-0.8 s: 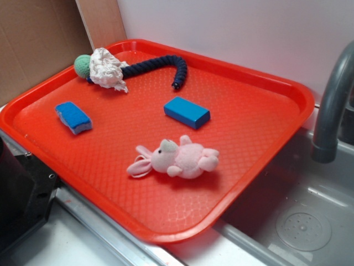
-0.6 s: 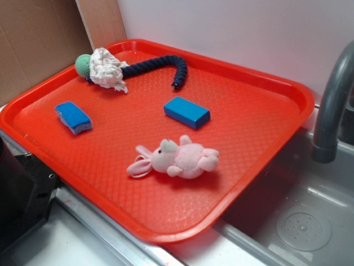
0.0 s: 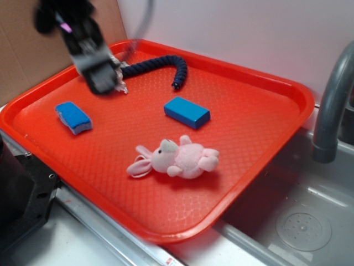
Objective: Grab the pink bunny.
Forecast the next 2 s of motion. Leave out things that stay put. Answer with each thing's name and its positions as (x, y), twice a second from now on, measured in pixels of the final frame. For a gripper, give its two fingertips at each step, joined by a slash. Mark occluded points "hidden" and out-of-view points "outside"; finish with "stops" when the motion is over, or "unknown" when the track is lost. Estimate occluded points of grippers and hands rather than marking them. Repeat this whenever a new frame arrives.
pink plush bunny: (177, 159) (177, 159) (177, 159) (158, 164) (88, 97)
robot's right gripper: (93, 53)/(112, 85) (179, 125)/(176, 176) (190, 134)/(194, 174) (192, 158)/(194, 189) (109, 91)/(114, 110)

